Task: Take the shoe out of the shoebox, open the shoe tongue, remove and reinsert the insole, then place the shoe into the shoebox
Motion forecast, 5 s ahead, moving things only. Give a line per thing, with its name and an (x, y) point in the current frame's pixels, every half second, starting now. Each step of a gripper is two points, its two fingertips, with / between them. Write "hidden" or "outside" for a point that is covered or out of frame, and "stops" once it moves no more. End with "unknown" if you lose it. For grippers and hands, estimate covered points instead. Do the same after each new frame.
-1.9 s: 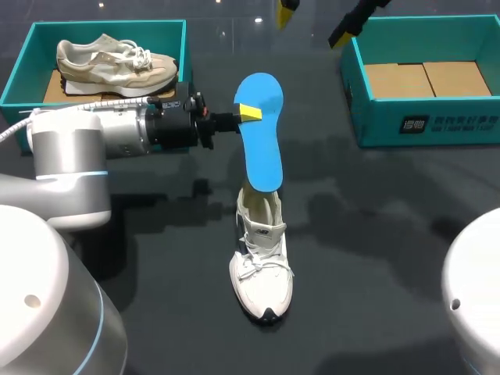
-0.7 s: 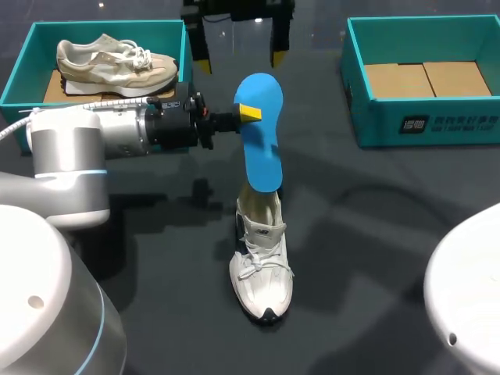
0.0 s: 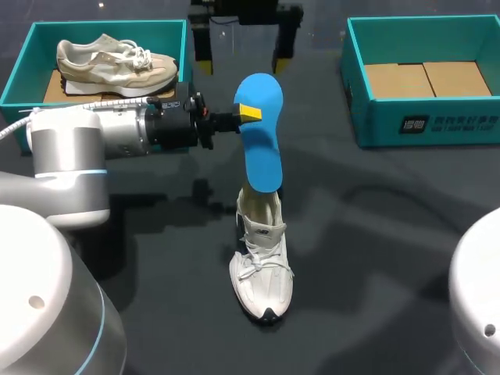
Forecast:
blue and black insole: (260, 130) (260, 130) (260, 130) (260, 130) (260, 130) (253, 109) (243, 81) (240, 67) (238, 48) (242, 69) (240, 77)
robot's left gripper: (261, 116)/(261, 115) (261, 116)/(260, 114) (261, 116)/(260, 114) (261, 116)/(260, 114) (261, 116)/(260, 115) (254, 99)/(254, 98) (244, 82)/(243, 82) (241, 77)/(240, 78) (240, 63)/(240, 66) (248, 83)/(247, 86) (240, 83)/(240, 86)
robot's right gripper: (213, 75)/(271, 73) (240, 77)/(295, 83) (258, 84)/(305, 98) (277, 93)/(314, 115) (290, 105)/(314, 132) (294, 108)/(304, 140) (290, 110)/(296, 144) stops

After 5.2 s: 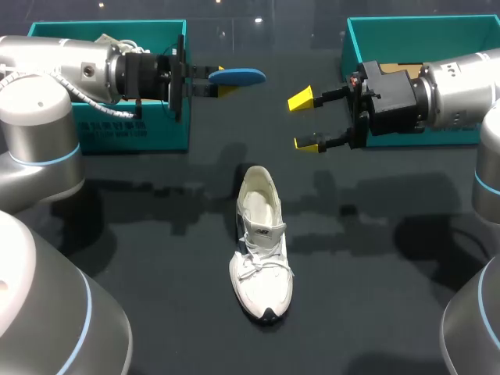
blue and black insole: (237, 77) (239, 93) (235, 99) (234, 101) (239, 98) (241, 98) (247, 100) (250, 100) (253, 101) stops
robot's left gripper: (240, 83)/(239, 86) (240, 91)/(240, 94) (237, 97)/(237, 99) (234, 100)/(234, 102) (239, 98)/(239, 100) (241, 97)/(241, 99) (247, 99)/(247, 101) (252, 98)/(252, 100) (253, 99)/(253, 101) (253, 101)/(253, 103) (232, 96)/(230, 118)
robot's right gripper: (288, 108)/(294, 142) (288, 108)/(294, 142) (288, 108)/(294, 142) (288, 108)/(294, 142) (279, 103)/(284, 134) (262, 100)/(269, 129) (246, 101)/(255, 129) (239, 105)/(245, 122) (245, 110)/(249, 120) (250, 115)/(250, 116) (252, 115)/(253, 117)

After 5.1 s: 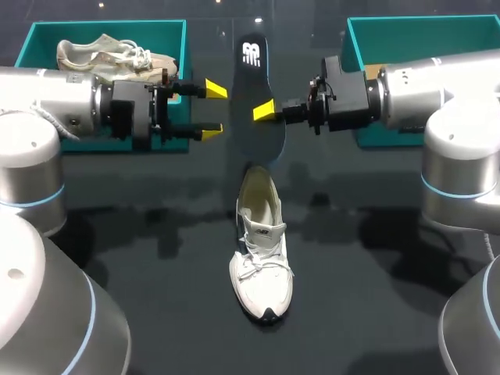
blue and black insole: (256, 103) (259, 105) (270, 109) (273, 108) (266, 115) (266, 119) (266, 122) (261, 121) (253, 126) stops
robot's left gripper: (225, 98)/(221, 127) (211, 92)/(205, 132) (213, 113)/(202, 159) (217, 114)/(202, 161) (205, 134)/(199, 179) (204, 151)/(198, 193) (212, 155)/(205, 193) (211, 158)/(206, 194) (215, 169)/(205, 206) (219, 176)/(216, 213) (220, 177)/(217, 214)
robot's right gripper: (253, 116)/(254, 117) (256, 118)/(256, 120) (268, 118)/(269, 119) (270, 120)/(271, 121) (263, 126)/(264, 127) (265, 131)/(265, 132) (265, 142)/(265, 142) (260, 144)/(261, 144) (251, 151)/(252, 150) stops

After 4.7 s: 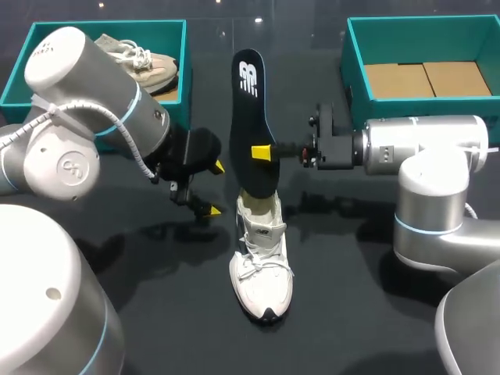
blue and black insole: (252, 128) (253, 129) (254, 131) (255, 131) (259, 131) (258, 133) (257, 140) (256, 148) (258, 159) (256, 169) (253, 176)
robot's left gripper: (219, 176)/(216, 213) (226, 180)/(222, 216) (229, 181)/(227, 217) stops
robot's right gripper: (252, 152)/(252, 152) (252, 153)/(252, 152) (252, 156)/(252, 155) (253, 154)/(254, 154) (255, 155)/(255, 154) (254, 156)/(254, 155) (254, 166)/(254, 165) (254, 173)/(254, 171) (256, 185)/(256, 184) (253, 197)/(253, 196) (251, 205)/(251, 205)

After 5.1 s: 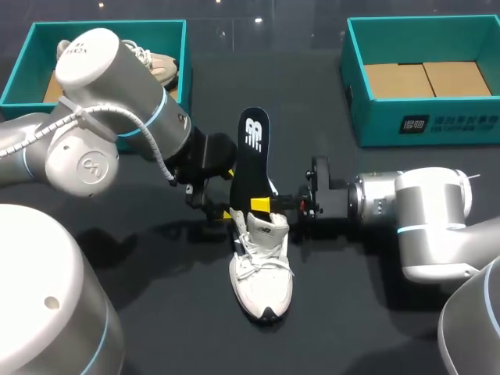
blue and black insole: (253, 177) (254, 176) (256, 174) (258, 176) (259, 184) (259, 194) (257, 202) (257, 201) (259, 209) (261, 219) (260, 224)
robot's right gripper: (251, 205)/(251, 205) (248, 205)/(248, 202) (247, 196)/(247, 192) (248, 182)/(249, 178) (248, 176)/(249, 176) (252, 198)/(252, 198) (249, 207)/(249, 207) (243, 195)/(243, 191) (249, 178)/(249, 177) (253, 200)/(253, 199) (250, 207)/(250, 206)

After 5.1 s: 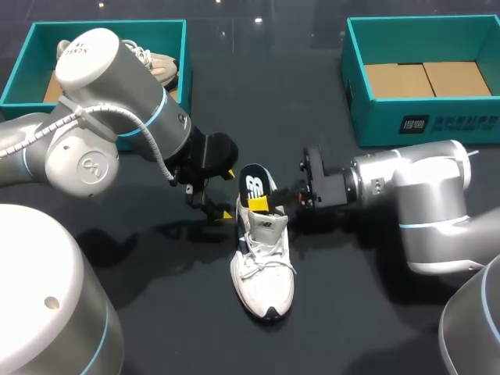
blue and black insole: (260, 224) (260, 224) (261, 235) (261, 241) (261, 239) (261, 242) stops
robot's left gripper: (229, 181)/(227, 217) (229, 181)/(227, 217) (229, 181)/(227, 217) (229, 181)/(227, 217) (229, 181)/(227, 217) (229, 181)/(227, 217) (230, 181)/(227, 217) (222, 176)/(219, 212) (207, 170)/(197, 206) (173, 152)/(155, 187) (147, 129)/(121, 161)
robot's right gripper: (248, 206)/(249, 202) (250, 187)/(251, 183) (251, 196)/(251, 196) (252, 205)/(252, 203) (248, 185)/(249, 183) (252, 197)/(252, 197) (248, 197)/(250, 192) (252, 191)/(258, 181) (273, 180)/(282, 171) (291, 157)/(303, 152) (290, 147)/(300, 145)

